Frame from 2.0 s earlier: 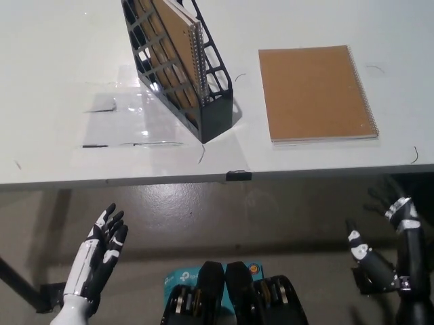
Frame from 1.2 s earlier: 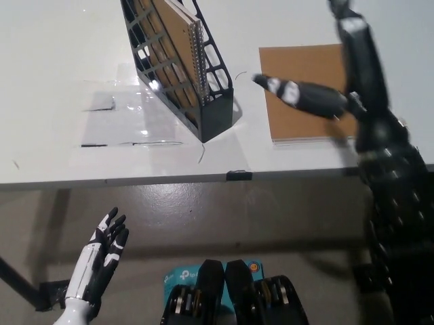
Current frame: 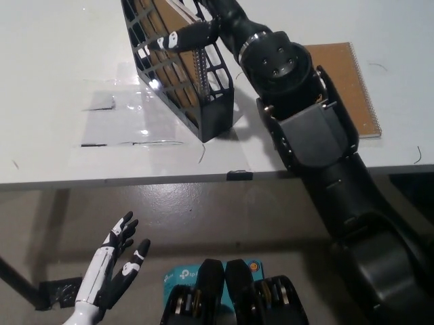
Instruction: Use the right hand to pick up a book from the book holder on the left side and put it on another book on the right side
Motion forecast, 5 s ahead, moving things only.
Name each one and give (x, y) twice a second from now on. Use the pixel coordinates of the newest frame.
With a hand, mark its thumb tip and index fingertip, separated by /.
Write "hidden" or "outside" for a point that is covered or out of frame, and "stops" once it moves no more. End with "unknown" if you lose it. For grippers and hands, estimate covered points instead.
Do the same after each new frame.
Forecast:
right hand: (149, 46)/(181, 0) (160, 60)/(186, 0) (160, 62)/(188, 2) (159, 57)/(189, 0) (159, 48)/(199, 0) (172, 71)/(193, 1) (165, 61)/(192, 0) (159, 54)/(190, 0) (156, 51)/(188, 0) (169, 53)/(190, 10) (177, 44)/(198, 11)

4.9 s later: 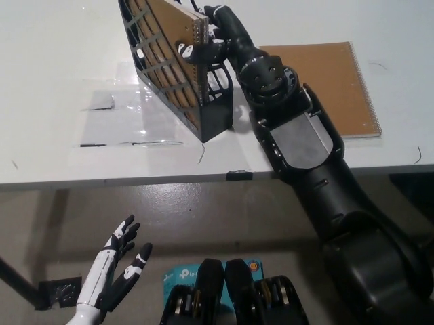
brown spiral notebook: (170, 50) (173, 47) (176, 39) (178, 39) (179, 40) (178, 40) (179, 40) (179, 40) (173, 41) (178, 40) (187, 41)
left hand: (149, 244)/(132, 216) (151, 244)/(134, 216) (151, 244)/(135, 216) (150, 243)/(136, 216) (148, 242)/(136, 216) (148, 246)/(137, 219) (147, 246)/(137, 220) (149, 246)/(138, 219) (148, 244)/(139, 218) (149, 235)/(141, 210) (149, 233)/(142, 209)
right hand: (176, 45)/(197, 12) (182, 40)/(201, 7) (195, 5)/(217, 0) outside outside (201, 1)/(241, 0) (196, 49)/(224, 0) (184, 42)/(214, 0) (176, 25)/(194, 0) (189, 18)/(208, 0) (211, 14)/(231, 8)

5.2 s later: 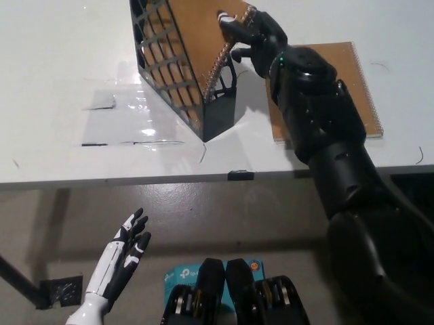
brown spiral notebook: (191, 41) (199, 41) (207, 12) hidden hidden (308, 0) (317, 0) (306, 49) (319, 57) (331, 71) (336, 90)
left hand: (149, 233)/(142, 209) (147, 233)/(142, 209) (147, 233)/(147, 210) (147, 239)/(147, 216) (144, 253)/(142, 230) (141, 269)/(137, 246) (132, 265)/(128, 241) (130, 265)/(127, 241) (127, 265)/(127, 240) stops
right hand: (220, 13)/(241, 12) (236, 12)/(254, 18) outside outside outside outside (373, 0)/(383, 0) (360, 0)/(363, 0) (369, 0)/(370, 7) (378, 4)/(380, 17) (383, 5)/(394, 13)

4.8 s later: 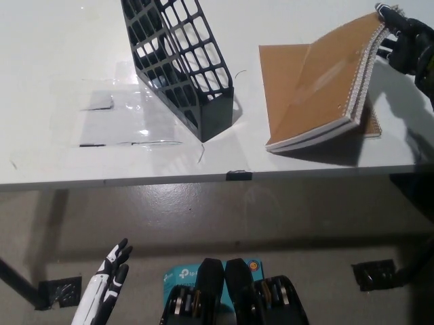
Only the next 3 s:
brown spiral notebook: (334, 84) (340, 100) (342, 104) stops
left hand: (126, 265)/(126, 239) (120, 265)/(120, 240) (118, 264)/(118, 238) (122, 244)/(121, 219) (125, 222)/(125, 197) (130, 200)/(133, 174) (130, 198)/(135, 175)
right hand: (378, 7)/(384, 19) (392, 1)/(409, 3) outside (373, 35)/(431, 0) (360, 145)/(416, 97) (329, 188)/(392, 115) (299, 215)/(345, 146)

